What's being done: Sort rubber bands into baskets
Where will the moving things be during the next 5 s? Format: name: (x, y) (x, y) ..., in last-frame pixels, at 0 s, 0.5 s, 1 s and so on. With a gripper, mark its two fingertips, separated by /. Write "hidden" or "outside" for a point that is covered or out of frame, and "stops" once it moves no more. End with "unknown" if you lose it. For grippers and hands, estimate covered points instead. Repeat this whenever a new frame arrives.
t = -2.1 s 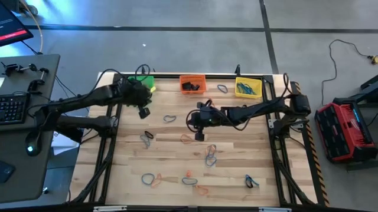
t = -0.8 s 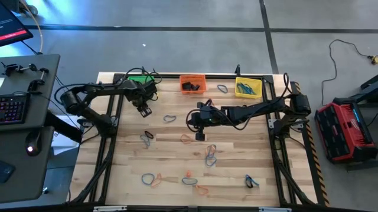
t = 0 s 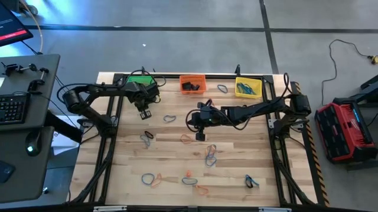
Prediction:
blue rubber band: hidden hidden hidden hidden hidden hidden (186, 127) (189, 125) (190, 125) (194, 121) (211, 109)
robot's left gripper: (143, 107)/(143, 107) (150, 110)/(150, 110) (143, 106)/(144, 109) (139, 107)/(141, 109) (145, 115)/(145, 115) (165, 125)/(165, 125) (183, 130)/(183, 130) (189, 127)/(189, 127) (190, 128)/(190, 128) (191, 123)/(190, 126) (193, 116)/(192, 119)
robot's right gripper: (188, 123)/(188, 123) (191, 120)/(191, 120) (190, 121)/(190, 121) (191, 121)/(191, 121) (196, 123)/(196, 123) (193, 128)/(193, 128) (193, 128)/(194, 123) (190, 126)/(191, 121) (190, 123)/(190, 123) (195, 118)/(195, 118) (213, 106)/(213, 106)

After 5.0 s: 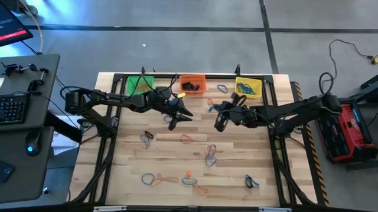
robot's left gripper: (193, 116)/(192, 119) (191, 112)/(191, 116) (187, 113)/(187, 117) (187, 116)/(187, 120) (187, 118)/(187, 121) (187, 118)/(187, 121) (187, 118)/(187, 121) (187, 117)/(187, 121) (186, 114)/(186, 117) stops
robot's right gripper: (213, 106)/(213, 106) (234, 92)/(234, 92) (253, 85)/(253, 85) (250, 89)/(250, 89) (249, 90)/(254, 88) (240, 101)/(244, 98) (244, 114)/(248, 111) (246, 111)/(247, 111) (231, 101)/(231, 101) (242, 110)/(245, 108) (243, 111)/(247, 109)

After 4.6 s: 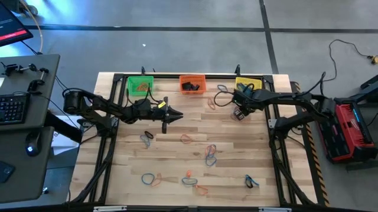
robot's left gripper: (183, 115)/(183, 116) (183, 115)/(183, 116) (183, 115)/(183, 116) (183, 115)/(183, 117) (183, 115)/(183, 117) (183, 115)/(183, 116) (183, 115)/(183, 116) (183, 113)/(183, 115) (183, 113)/(183, 115) (182, 114)/(183, 116) (168, 122)/(168, 122)
robot's right gripper: (245, 110)/(249, 108) (244, 111)/(246, 109) (232, 99)/(232, 99) (209, 86)/(209, 86) (197, 85)/(197, 85) (197, 88)/(197, 87) (193, 88)/(195, 84) (185, 85)/(185, 85) (183, 88)/(183, 88) (196, 94)/(196, 94) (203, 105)/(203, 105)

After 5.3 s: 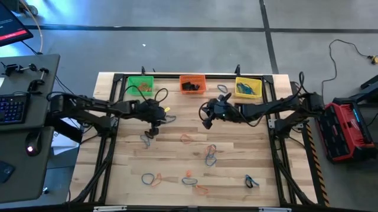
grey-blue rubber band: (169, 118) (169, 118) (169, 119) (178, 122) (187, 123) (189, 123) (191, 124) (198, 117) hidden hidden hidden
robot's left gripper: (166, 121)/(166, 123) (165, 118)/(164, 122) (165, 122)/(165, 122) (175, 128)/(175, 128) (186, 128)/(186, 128) (190, 127)/(190, 127) (192, 126)/(192, 126) (190, 120)/(190, 124) (185, 117)/(185, 122) stops
robot's right gripper: (202, 109)/(202, 109) (202, 110)/(202, 110) (199, 115)/(199, 115) (196, 125)/(196, 121) (193, 127)/(193, 122) (191, 127)/(191, 122) (191, 123)/(191, 123) (196, 115)/(196, 115) (218, 94)/(218, 94) (244, 83)/(244, 83) (249, 85)/(249, 85)

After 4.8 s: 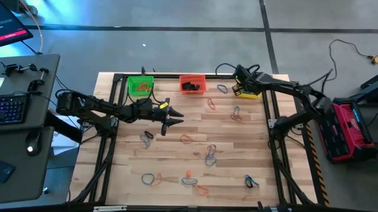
robot's right gripper: (247, 84)/(247, 84) (250, 86)/(250, 86) (248, 87)/(252, 85) (238, 95)/(238, 94) (230, 143)/(230, 143) (240, 173)/(244, 170) (243, 178)/(247, 174) (246, 176)/(247, 176) (237, 158)/(237, 157) (230, 113)/(230, 113) (241, 84)/(241, 84)

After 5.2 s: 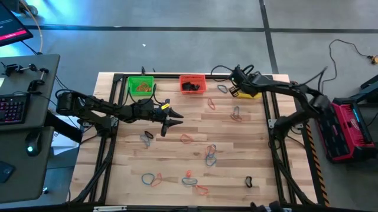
robot's right gripper: (244, 83)/(244, 83) (244, 87)/(246, 86) (237, 90)/(238, 89) (225, 124)/(225, 124) (228, 164)/(228, 164) (213, 160)/(217, 158) (215, 158)/(216, 157) (216, 160)/(216, 159) (213, 161)/(215, 156) (214, 159)/(214, 159) (219, 133)/(219, 133)

